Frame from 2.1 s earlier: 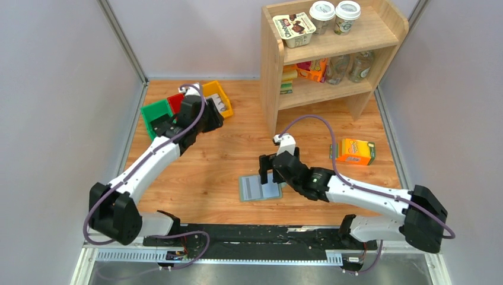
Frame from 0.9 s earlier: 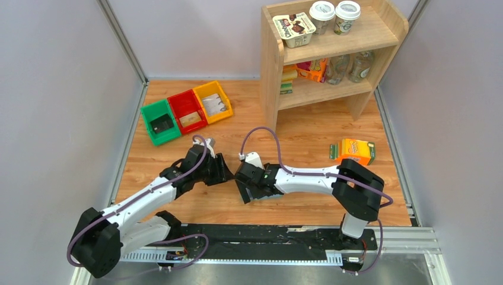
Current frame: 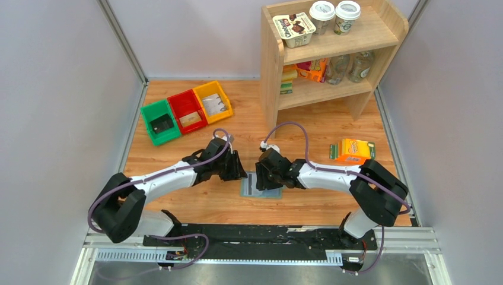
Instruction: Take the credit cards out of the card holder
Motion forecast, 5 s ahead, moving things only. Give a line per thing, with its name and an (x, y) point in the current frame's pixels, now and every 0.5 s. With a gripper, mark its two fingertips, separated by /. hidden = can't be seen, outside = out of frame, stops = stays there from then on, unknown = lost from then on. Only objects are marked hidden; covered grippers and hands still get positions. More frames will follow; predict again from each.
robot's left gripper: (242, 177)/(247, 176) (251, 176)/(253, 176) (263, 176)/(265, 176) (273, 181)/(274, 181) (252, 161)/(254, 161) (248, 179)/(249, 179) (249, 183)/(249, 183) (250, 184)/(250, 184) (244, 183)/(245, 183) (241, 187)/(242, 187) (243, 193)/(243, 193)
robot's right gripper: (258, 187)/(266, 185) (257, 187)/(265, 186) (265, 177)/(280, 174) (272, 176)/(282, 174) (264, 180)/(270, 180) (260, 186)/(264, 186) (256, 186)/(259, 187) (258, 187)/(258, 187) (256, 186)/(259, 186) (255, 181)/(259, 182) (249, 175)/(255, 175)

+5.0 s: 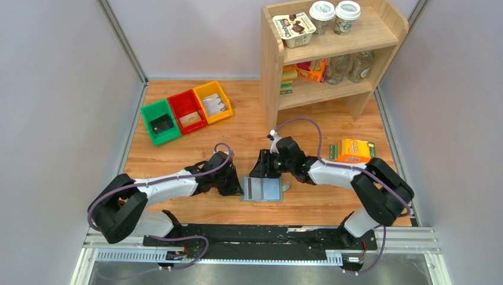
robot's right gripper: (250, 174)/(257, 174) (261, 188)/(271, 191) (260, 191)/(265, 193) (259, 192)/(261, 193) (259, 191)/(260, 191) (262, 191)/(262, 191) (264, 191)/(264, 191) (264, 190)/(265, 190) (265, 190)/(265, 190) (268, 188)/(268, 188) (267, 187)/(269, 188)

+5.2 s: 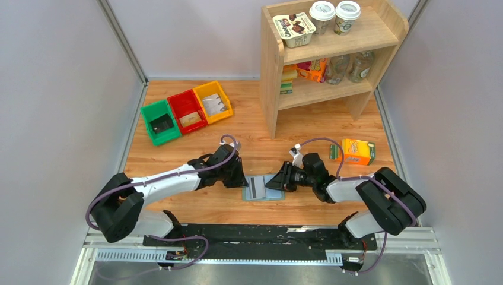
first silver credit card: (257, 187) (257, 187) (258, 187) (258, 187) (260, 187) (261, 186) (263, 185) (277, 175) (270, 171) (257, 173) (247, 175)
robot's left gripper: (247, 185)/(247, 185) (250, 185)/(250, 185) (250, 187)/(250, 187) (250, 187)/(250, 187) (251, 187)/(251, 187) (251, 187)/(251, 187) (251, 187)/(251, 187) (247, 186)/(249, 185) (235, 167)/(246, 163) (232, 170)/(242, 163) (238, 170)/(242, 167)
robot's right gripper: (265, 184)/(268, 185) (264, 187)/(267, 188) (263, 188)/(265, 189) (263, 188)/(263, 188) (265, 187)/(265, 187) (263, 187)/(265, 188) (267, 185)/(267, 185) (281, 177)/(281, 177) (275, 177)/(275, 177) (261, 179)/(261, 179) (248, 181)/(248, 181)

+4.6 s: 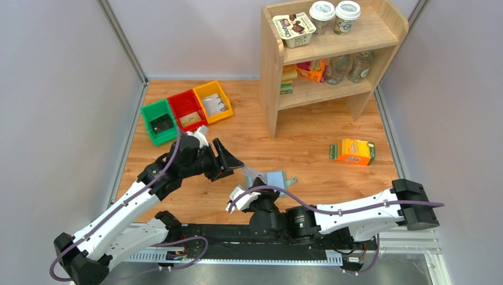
first silver credit card: (253, 174) (244, 176) (235, 167) (220, 142) (213, 109) (214, 105) stops
robot's left gripper: (234, 171)/(243, 163) (240, 169)/(240, 168) (234, 164)/(234, 164) (217, 139)/(217, 139) (208, 103)/(208, 103) (213, 101)/(213, 101) (201, 105)/(208, 100) (211, 120)/(220, 117) (217, 168)/(225, 166) (224, 174)/(231, 171) (232, 178)/(239, 175)
robot's right gripper: (257, 179)/(257, 179) (248, 181)/(248, 181) (246, 181)/(264, 166) (274, 168)/(297, 162) (276, 173)/(299, 169) (277, 171)/(300, 168) (278, 171)/(301, 168) (265, 174)/(289, 168) (253, 189)/(275, 180) (253, 193)/(274, 185) (260, 188)/(273, 185)

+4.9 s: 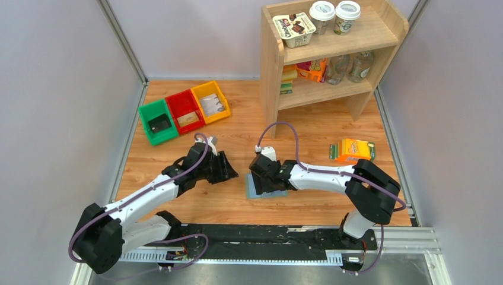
robot's left gripper: (230, 177)/(237, 174) (247, 176)/(250, 175) (255, 183)/(255, 183) (255, 183)/(255, 183) (252, 184)/(252, 184) (250, 180)/(250, 180) (250, 185)/(250, 185) (251, 186)/(251, 186) (248, 184)/(249, 184) (249, 187)/(249, 187) (251, 188)/(251, 188)
robot's right gripper: (259, 189)/(273, 185) (261, 186)/(272, 184) (262, 185)/(271, 184) (276, 184)/(287, 183) (280, 174)/(294, 174) (268, 180)/(277, 180) (264, 186)/(270, 186) (261, 186)/(267, 186) stops

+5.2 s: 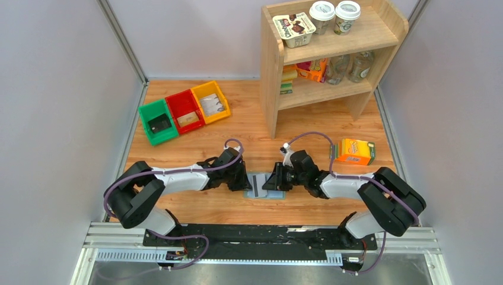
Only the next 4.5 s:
second silver credit card: (259, 185) (260, 184) (263, 184) (264, 183) (264, 183) (265, 183) (267, 183) (267, 183) (268, 182) (277, 179)
robot's right gripper: (262, 187)/(264, 187) (265, 185)/(265, 185) (269, 184)/(269, 184) (268, 185)/(268, 185) (269, 185)/(269, 185) (270, 185)/(270, 185) (273, 183)/(273, 183) (272, 182)/(274, 183) (271, 182)/(271, 182) (283, 177)/(283, 177)

